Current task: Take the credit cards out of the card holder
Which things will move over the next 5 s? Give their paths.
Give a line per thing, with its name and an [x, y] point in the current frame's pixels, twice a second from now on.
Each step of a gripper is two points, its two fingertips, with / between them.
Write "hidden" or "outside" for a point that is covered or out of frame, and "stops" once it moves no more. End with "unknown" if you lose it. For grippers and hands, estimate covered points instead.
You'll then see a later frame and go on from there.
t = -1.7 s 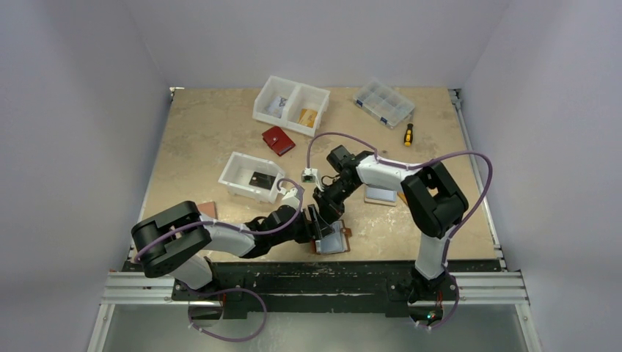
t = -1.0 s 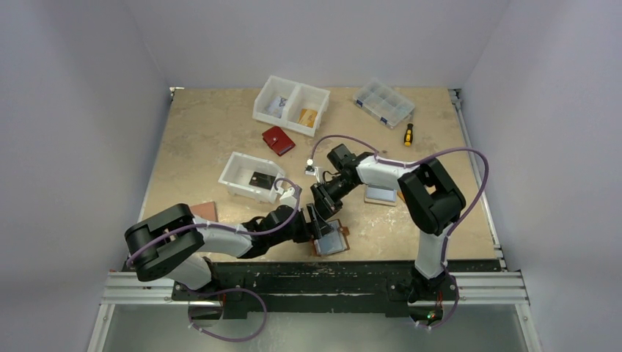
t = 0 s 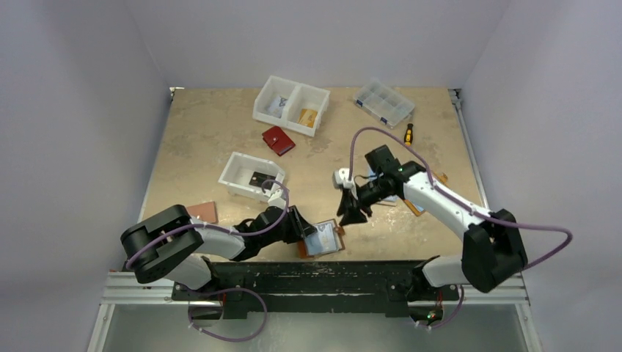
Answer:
brown card holder: [321, 239] [321, 240] [321, 240] [321, 240] [320, 240] [320, 233] [316, 225] [311, 222] [314, 225] [317, 227] [319, 227]
silver credit card: [327, 238] hidden hidden hidden [328, 239] [329, 233] [324, 224] [318, 220] [322, 222] [325, 224] [326, 225]
robot's left gripper: [311, 230]/[316, 229] [312, 230]/[320, 228] [311, 227]/[324, 224] [311, 229]/[320, 226] [310, 232]/[314, 230] [315, 226]/[316, 226] [313, 212]/[314, 213] [303, 214]/[304, 214] [306, 217]/[306, 216] stops
robot's right gripper: [338, 224]/[336, 215] [323, 236]/[323, 235] [319, 244]/[319, 243] [313, 248]/[312, 247] [331, 242]/[330, 240] [324, 227]/[323, 223] [337, 216]/[335, 202] [330, 220]/[331, 211] [320, 211]/[325, 208] [317, 217]/[323, 214] [322, 219]/[331, 216]

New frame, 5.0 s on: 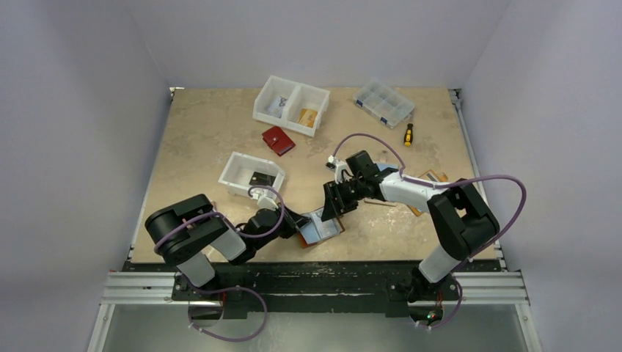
brown card holder: [319, 228] [320, 227] [321, 227] [322, 226] [323, 226] [324, 227] [324, 226] [325, 221] [326, 216] stops
silver credit card: [327, 225] [328, 225] [330, 225] [331, 224] [331, 224] [330, 224] [328, 223] [328, 217] [328, 212] stops
robot's left gripper: [310, 219]/[311, 218] [311, 219]/[312, 219] [313, 218]/[314, 217] [314, 218]/[315, 217] [315, 218]/[316, 217] [316, 219]/[316, 218] [316, 219]/[316, 218] [314, 218]/[314, 218] [290, 205]/[301, 198] [322, 189]/[330, 186] [323, 206]/[325, 205]

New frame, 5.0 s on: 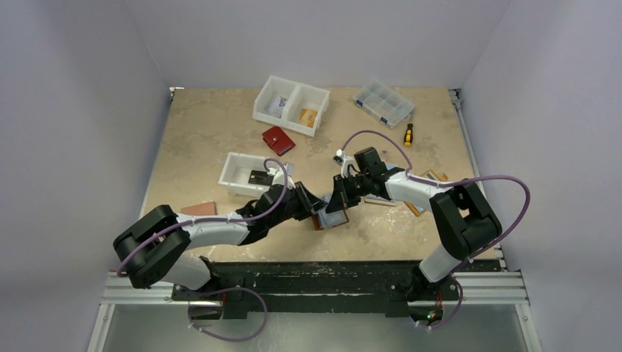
silver credit card: [328, 207] [326, 206] [326, 205] [326, 206] [330, 213] [332, 217] stops
robot's left gripper: [324, 204]/[326, 203] [313, 217]/[320, 214] [316, 214]/[324, 210] [313, 214]/[325, 207] [315, 216]/[327, 209] [319, 214]/[329, 207] stops
robot's right gripper: [327, 210]/[328, 210] [327, 210]/[328, 210] [326, 211]/[327, 211] [325, 211]/[326, 211] [325, 215]/[328, 214] [328, 212]/[334, 209] [332, 207]/[340, 204] [333, 208]/[341, 204] [333, 211]/[341, 208] [332, 212]/[340, 209] [331, 212]/[336, 210]

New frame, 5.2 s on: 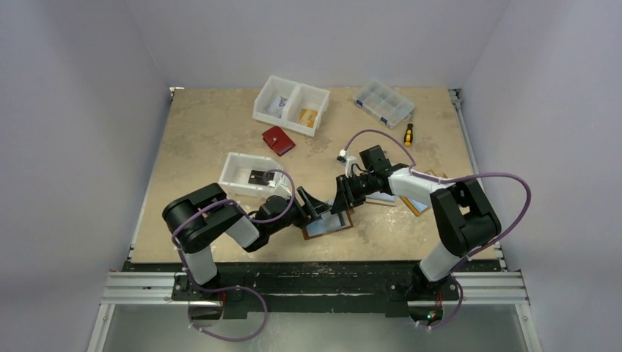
brown card holder: [327, 221] [324, 219] [324, 213] [325, 207] [325, 209] [325, 211] stops
silver credit card: [331, 219] [330, 216] [330, 210] [330, 204] [331, 205] [332, 208] [332, 209] [332, 210] [332, 211] stops
robot's left gripper: [321, 214]/[331, 207] [319, 216]/[328, 209] [319, 212]/[326, 208] [322, 209]/[326, 207] [323, 210]/[326, 209] [324, 213]/[325, 212] stops
robot's right gripper: [331, 212]/[335, 211] [332, 212]/[332, 212] [333, 203]/[333, 203] [332, 202]/[332, 202] [333, 203]/[333, 203] [333, 206]/[333, 206] [333, 206]/[334, 206] [332, 208]/[332, 208] [334, 208]/[334, 208] [334, 212]/[337, 212] [335, 205]/[340, 193]

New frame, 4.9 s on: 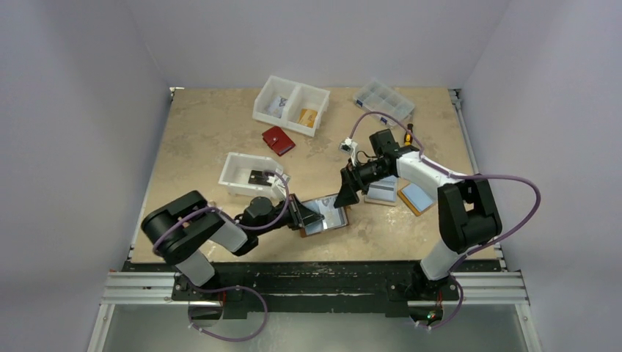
silver credit card: [330, 214] [325, 220] [328, 225] [327, 225] [326, 225] [322, 226] [314, 221] [308, 214] [292, 180] [276, 141] [276, 128]
robot's left gripper: [323, 216]/[323, 216] [316, 222]/[316, 222] [320, 227]/[321, 227] [320, 227]/[320, 227] [317, 226]/[318, 227] [314, 226]/[315, 227] [308, 223]/[308, 223] [301, 217]/[301, 217] [299, 181]/[300, 181] [270, 138]/[270, 137] [262, 107]/[263, 107]
robot's right gripper: [334, 205]/[340, 195] [343, 212]/[342, 194] [341, 224]/[337, 208] [340, 225]/[338, 221] [340, 223]/[339, 222] [342, 224]/[341, 223] [344, 224]/[344, 223] [347, 223]/[347, 217] [345, 205]/[346, 194] [346, 204]/[346, 190] [347, 202]/[348, 189]

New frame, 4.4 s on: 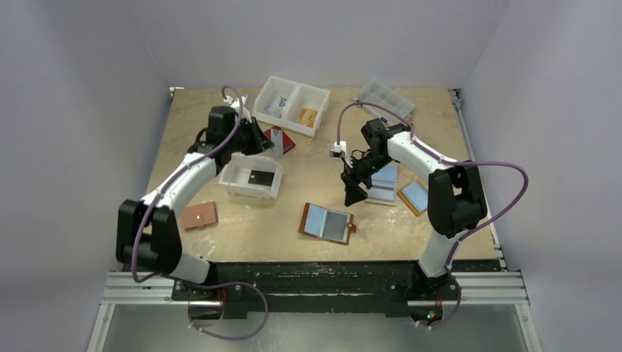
silver credit card: [276, 143] [276, 130] [276, 117] [276, 104] stops
robot's left gripper: [273, 145]/[273, 145] [261, 108]/[262, 108] [268, 100]/[269, 99] [269, 96]/[277, 94] [239, 88]/[254, 84] [239, 138]/[258, 129] [282, 180]/[301, 177] [297, 205]/[317, 207] [319, 225]/[339, 230] [326, 227]/[346, 233] [323, 228]/[343, 235]
robot's right gripper: [345, 204]/[346, 191] [347, 202]/[348, 189] [346, 204]/[347, 192] [346, 204]/[347, 193] [348, 199]/[348, 185] [359, 201]/[361, 182] [358, 212]/[359, 194] [368, 214]/[370, 194] [367, 213]/[368, 194] stops

